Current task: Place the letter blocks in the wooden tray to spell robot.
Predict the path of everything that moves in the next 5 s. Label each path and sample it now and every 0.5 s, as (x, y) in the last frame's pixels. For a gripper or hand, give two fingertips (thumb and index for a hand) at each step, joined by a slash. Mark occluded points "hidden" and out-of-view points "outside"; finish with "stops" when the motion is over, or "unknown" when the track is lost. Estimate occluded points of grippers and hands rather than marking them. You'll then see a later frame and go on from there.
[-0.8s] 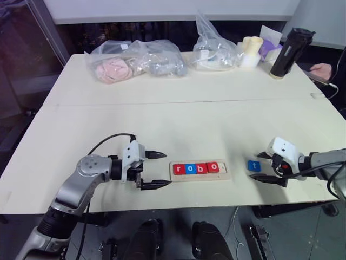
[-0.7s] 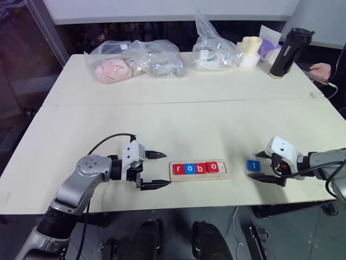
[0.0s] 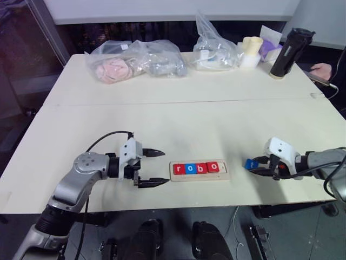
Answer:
blue letter t block: (251, 164) (235, 165) (224, 165) (224, 166) (225, 167) (223, 167) (222, 166) (221, 165) (219, 162) stops
smartphone with white cable: (316, 78) (317, 78) (318, 79) (318, 79) (319, 80) (319, 79) (319, 80) (322, 78) (325, 86) (327, 96) hidden
right gripper: (252, 159)/(249, 170) (235, 159)/(232, 171) (224, 159)/(222, 172) (224, 159)/(222, 172) (225, 160)/(223, 172) (222, 161)/(221, 173) (221, 160)/(220, 174) (220, 159)/(219, 175) (223, 150)/(222, 174) (229, 144)/(226, 166) (226, 139)/(223, 161)
human hand on the left: (310, 69)/(314, 81) (311, 69)/(314, 81) (311, 69)/(314, 81) (310, 69)/(314, 81) (309, 71)/(314, 81) (307, 71)/(314, 81) (315, 70)/(316, 83) (327, 63)/(320, 87) (324, 74)/(321, 89) (317, 88)/(323, 93) (316, 87)/(320, 93)

